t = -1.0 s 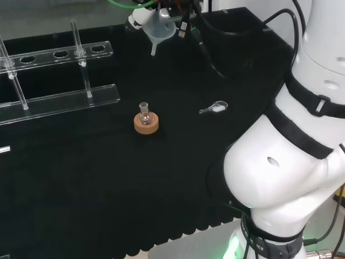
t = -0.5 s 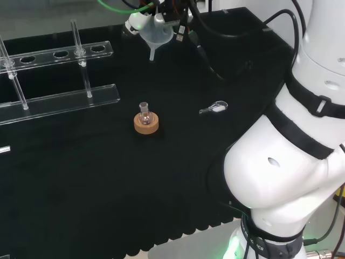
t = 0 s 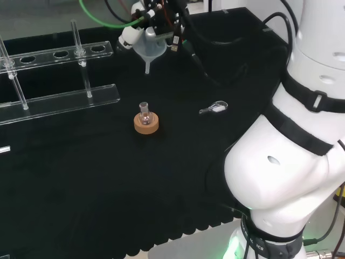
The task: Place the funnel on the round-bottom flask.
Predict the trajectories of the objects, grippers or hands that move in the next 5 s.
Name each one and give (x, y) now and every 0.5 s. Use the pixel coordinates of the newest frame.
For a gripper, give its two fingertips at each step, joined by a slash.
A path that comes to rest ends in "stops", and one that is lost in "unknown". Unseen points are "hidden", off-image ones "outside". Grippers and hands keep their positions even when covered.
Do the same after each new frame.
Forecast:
translucent plastic funnel: (149, 50) (144, 66) (141, 76) (143, 78) (145, 82) (148, 88) (149, 91) (149, 93) stops
robot gripper: (121, 48)/(164, 44) (117, 66)/(160, 60) (115, 78)/(156, 71) (118, 80)/(159, 73) (120, 83)/(161, 76) (123, 89)/(163, 81) (124, 93)/(164, 85) (123, 93)/(163, 83) (121, 91)/(161, 80) (122, 79)/(165, 72) (127, 62)/(176, 60)

